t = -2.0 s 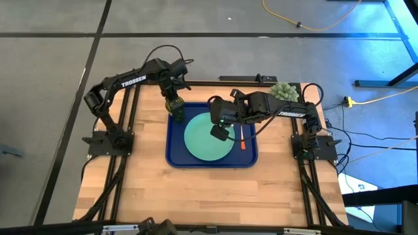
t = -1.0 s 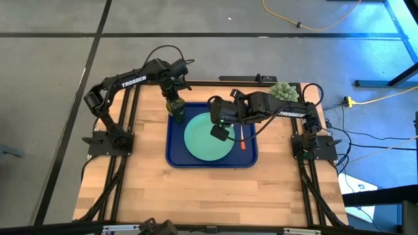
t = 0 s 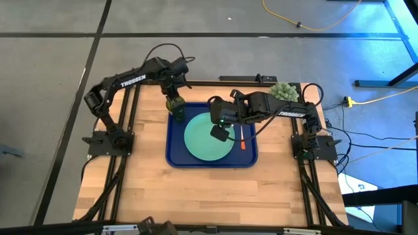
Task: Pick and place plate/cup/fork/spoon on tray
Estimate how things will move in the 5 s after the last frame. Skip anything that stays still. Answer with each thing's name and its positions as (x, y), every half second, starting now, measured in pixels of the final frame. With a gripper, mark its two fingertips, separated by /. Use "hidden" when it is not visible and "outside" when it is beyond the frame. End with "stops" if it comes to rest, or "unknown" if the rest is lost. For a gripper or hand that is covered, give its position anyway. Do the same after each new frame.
robot's left gripper: (173, 98)/(174, 100) (173, 90)/(175, 93) (169, 114)/(169, 116) (161, 135)/(161, 135) (164, 136)/(164, 136) (164, 137)/(164, 137) (164, 137)/(164, 137) (164, 136)/(164, 136) (163, 126)/(163, 126) (152, 117)/(152, 117) (137, 108)/(137, 108)
robot's right gripper: (218, 116)/(219, 113) (218, 118)/(219, 114) (223, 119)/(223, 119) (229, 142)/(229, 142) (227, 165)/(227, 165) (221, 165)/(221, 165) (219, 159)/(219, 159) (219, 161)/(219, 161) (218, 150)/(218, 150) (236, 131)/(235, 131) (258, 123)/(258, 122)

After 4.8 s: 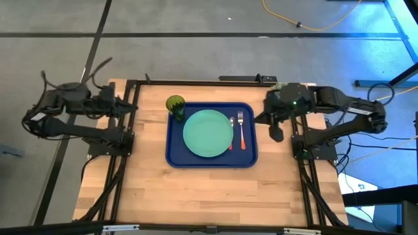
robot's left gripper: (140, 108)/(140, 108) (135, 110)/(135, 110) (128, 113)/(128, 113) (128, 112)/(128, 112) (137, 113)/(137, 113) (158, 121)/(158, 121) (164, 131)/(164, 131) stops
robot's right gripper: (251, 122)/(251, 122) (266, 122)/(266, 122) (277, 122)/(277, 122) (282, 123)/(282, 123) (278, 125)/(278, 124) (265, 129)/(265, 129) (262, 134)/(262, 134) stops

